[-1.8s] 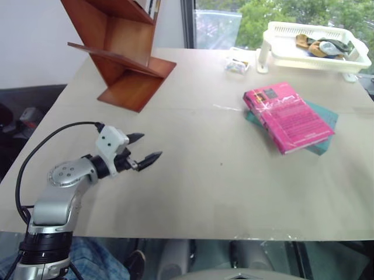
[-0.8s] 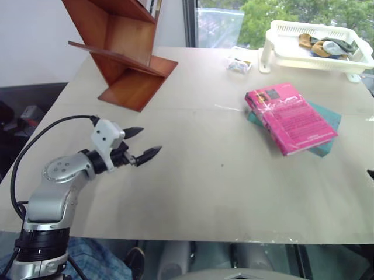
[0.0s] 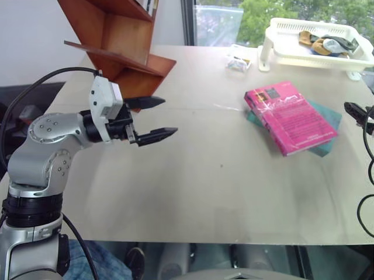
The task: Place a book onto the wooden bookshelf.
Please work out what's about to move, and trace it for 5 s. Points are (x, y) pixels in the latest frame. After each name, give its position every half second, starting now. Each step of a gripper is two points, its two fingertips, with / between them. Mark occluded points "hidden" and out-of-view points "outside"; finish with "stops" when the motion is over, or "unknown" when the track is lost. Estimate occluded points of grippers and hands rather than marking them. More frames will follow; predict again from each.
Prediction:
pink book: (290, 118) (286, 117) (270, 116) (256, 116) (247, 116) (240, 116) (236, 117) (218, 120) (190, 124) stops
teal book: (293, 120) (291, 119) (275, 117) (261, 116) (253, 116) (247, 116) (243, 116) (228, 120) (205, 125) stops
left gripper: (165, 100)/(178, 129) (162, 107)/(174, 135) (153, 106)/(167, 135) (151, 105)/(166, 134) (152, 104)/(167, 133) (152, 103)/(167, 131) (150, 103)/(166, 131) (149, 103)/(165, 131) (153, 102)/(168, 131) (140, 106)/(157, 130) (136, 109)/(153, 132)
right gripper: (345, 106)/(346, 103) (320, 115)/(323, 112) (301, 117)/(306, 116) (287, 117)/(294, 115) (279, 112)/(291, 110) (274, 108)/(290, 104) (271, 111)/(289, 107) (261, 119)/(274, 114) (245, 134)/(252, 125) (250, 95)/(262, 90) (211, 111)/(223, 104)

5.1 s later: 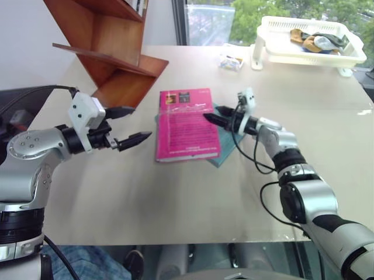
pink book: (188, 125) (173, 132) (173, 132) (176, 131) (180, 130) (186, 133) (195, 101) (194, 37) (175, 11) (147, 22) (119, 33)
teal book: (203, 125) (203, 125) (203, 125) (207, 125) (210, 125) stops
left gripper: (136, 109)/(152, 132) (119, 117)/(137, 141) (120, 125)/(138, 146) (140, 130)/(148, 143) (160, 134)/(159, 141) (169, 137)/(165, 142) (177, 114)/(173, 119) (166, 55)/(163, 51) (145, 26)/(143, 14) (133, 32)/(131, 18) (121, 38)/(120, 22)
right gripper: (203, 114)/(215, 107) (190, 131)/(198, 117) (216, 118)/(224, 103) (270, 148)/(270, 122) (324, 178)/(316, 140) (341, 183)/(332, 142) (362, 167)/(356, 128) outside outside outside outside

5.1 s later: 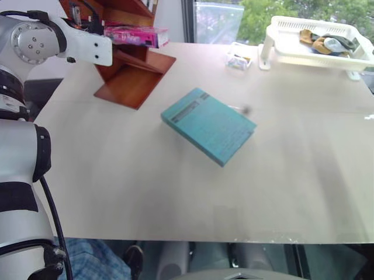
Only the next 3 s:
pink book: (118, 34) (119, 40) (120, 43) (120, 43) (119, 42) (116, 42) (115, 41)
left gripper: (120, 38)/(120, 22) (111, 38)/(111, 19) (104, 22)/(104, 6) (155, 8)/(175, 17) (185, 37)/(208, 62) (166, 32)/(191, 51) (164, 44)/(188, 60)

